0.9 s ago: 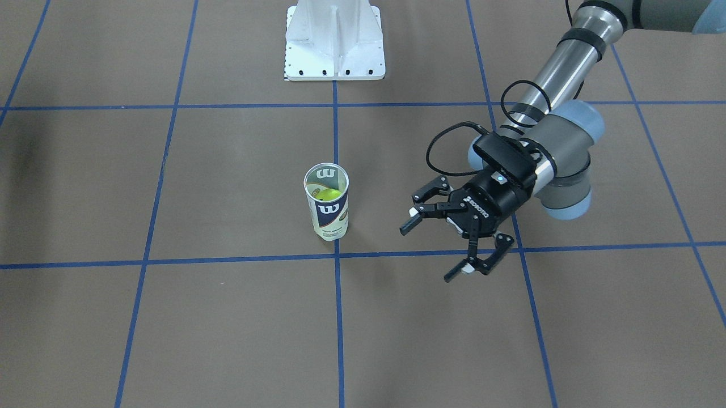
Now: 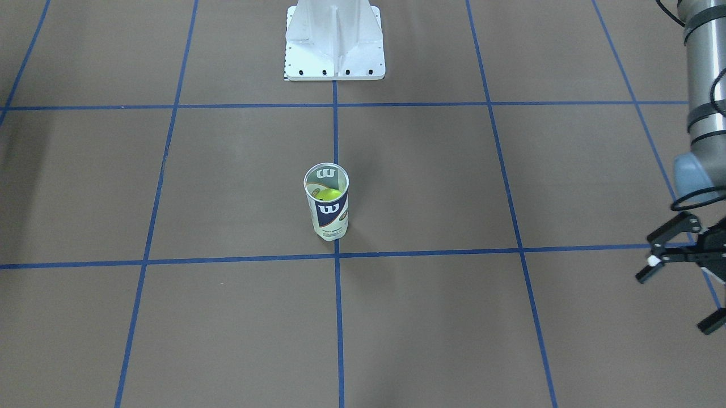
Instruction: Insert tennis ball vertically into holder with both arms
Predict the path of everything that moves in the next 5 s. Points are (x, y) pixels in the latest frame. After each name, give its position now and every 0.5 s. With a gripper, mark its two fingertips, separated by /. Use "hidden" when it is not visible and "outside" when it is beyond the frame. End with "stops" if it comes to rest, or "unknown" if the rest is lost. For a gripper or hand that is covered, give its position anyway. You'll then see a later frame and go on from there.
robot's left gripper: (693, 329)/(636, 283) outside outside outside outside outside outside outside outside outside outside

